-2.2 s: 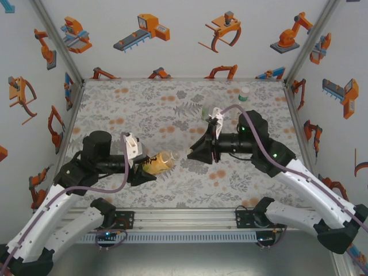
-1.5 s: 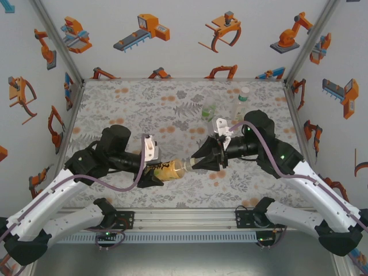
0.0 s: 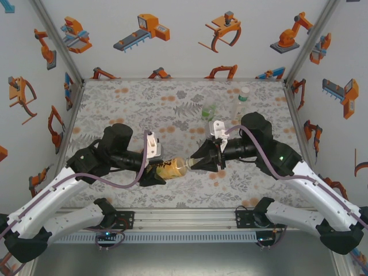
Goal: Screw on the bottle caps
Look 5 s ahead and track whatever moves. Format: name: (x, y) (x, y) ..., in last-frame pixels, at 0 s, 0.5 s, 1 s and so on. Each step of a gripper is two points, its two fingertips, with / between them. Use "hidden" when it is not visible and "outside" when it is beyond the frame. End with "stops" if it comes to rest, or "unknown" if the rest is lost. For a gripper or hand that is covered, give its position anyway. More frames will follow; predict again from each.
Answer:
yellow-labelled plastic bottle: (169, 169) (168, 169) (167, 167) (168, 166) (171, 166) (170, 168) (170, 168) (170, 168) (168, 167) (169, 165) (173, 162)
robot's right gripper: (189, 161)/(189, 152) (187, 159)/(187, 151) (185, 145)/(189, 143) (191, 144)/(195, 148) (192, 134)/(202, 139) (188, 154)/(192, 140) (189, 167)/(188, 152) (188, 163)/(187, 154) (187, 151)/(190, 146) (194, 145)/(197, 149) (194, 135)/(202, 139)

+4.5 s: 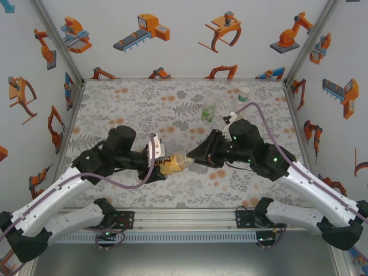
robot's right gripper: (193, 145)/(197, 149) (194, 135)/(202, 140) (192, 149)/(196, 136) (190, 164)/(189, 149) (190, 163)/(189, 151) (189, 162)/(188, 152) (187, 159)/(187, 151) (193, 143)/(197, 146) (194, 139)/(201, 144) (194, 139)/(200, 132) (188, 160)/(187, 146)

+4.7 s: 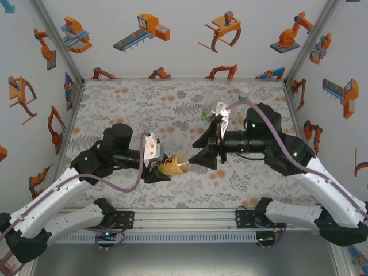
robot's right gripper: (188, 150)/(190, 137) (188, 160)/(187, 148) (188, 160)/(187, 150) (187, 144)/(191, 141) (193, 141)/(198, 145) (191, 136)/(198, 137) (189, 153)/(190, 138) (190, 166)/(187, 152) (189, 164)/(188, 154) (189, 148)/(193, 143) (196, 140)/(200, 144)

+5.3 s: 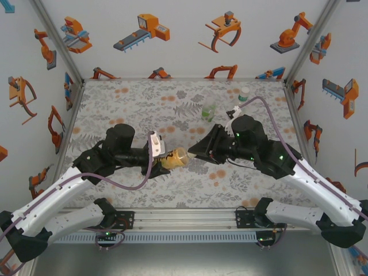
robot's left gripper: (173, 154)/(174, 168) (173, 157)/(173, 170) (174, 160)/(173, 174) (174, 161)/(173, 175) (175, 161)/(173, 175) (174, 162)/(173, 176) (172, 157)/(173, 170) (172, 155)/(173, 169) (174, 158)/(174, 172) (175, 161)/(174, 175) (175, 161)/(174, 175)
robot's right gripper: (195, 139)/(200, 143) (198, 135)/(204, 130) (193, 163)/(193, 147) (192, 166)/(190, 152) (190, 165)/(188, 154) (188, 161)/(188, 152) (192, 140)/(196, 141) (194, 139)/(198, 143) (188, 138)/(194, 131) (189, 162)/(188, 147) (190, 165)/(189, 153)

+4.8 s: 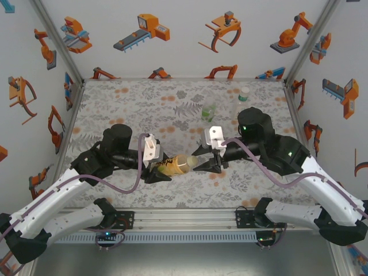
yellow-labelled plastic bottle: (173, 166) (173, 166) (171, 167) (172, 162) (172, 159) (171, 159) (171, 158) (172, 152) (177, 132) (180, 115) (181, 113)
pale yellow bottle cap: (193, 161) (193, 161) (190, 160) (189, 154) (189, 150) (187, 150) (186, 149) (185, 141) (186, 131) hidden hidden
robot's left gripper: (175, 161)/(174, 175) (175, 162)/(174, 176) (175, 163)/(173, 177) (175, 157)/(175, 171) (173, 154)/(175, 168) (172, 153)/(174, 166) (172, 153)/(174, 166) (166, 147)/(170, 166) (158, 149)/(164, 168) (154, 152)/(160, 171) (151, 153)/(158, 171)
robot's right gripper: (190, 166)/(189, 152) (190, 164)/(188, 154) (187, 158)/(188, 150) (190, 143)/(194, 143) (191, 139)/(197, 141) (188, 137)/(195, 140) (186, 137)/(192, 139) (184, 134)/(191, 135) (182, 107)/(189, 107) (179, 91)/(186, 90) (177, 91)/(185, 89)

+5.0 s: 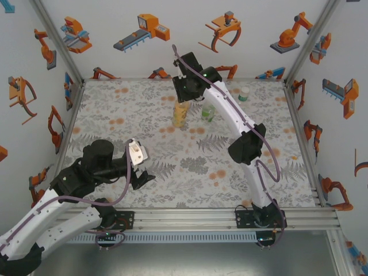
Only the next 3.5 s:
robot's left gripper: (151, 153)/(158, 171) (151, 153)/(159, 171) (148, 147)/(160, 168) (134, 134)/(152, 147) (110, 141)/(130, 145) (108, 136)/(128, 137) (110, 132)/(129, 133) (109, 130)/(127, 129)
robot's right gripper: (177, 91)/(185, 89) (173, 89)/(185, 86) (180, 87)/(198, 82) (221, 113)/(244, 109) (249, 132)/(270, 133) (252, 128)/(271, 131) (249, 128)/(268, 130) (249, 127)/(268, 129)

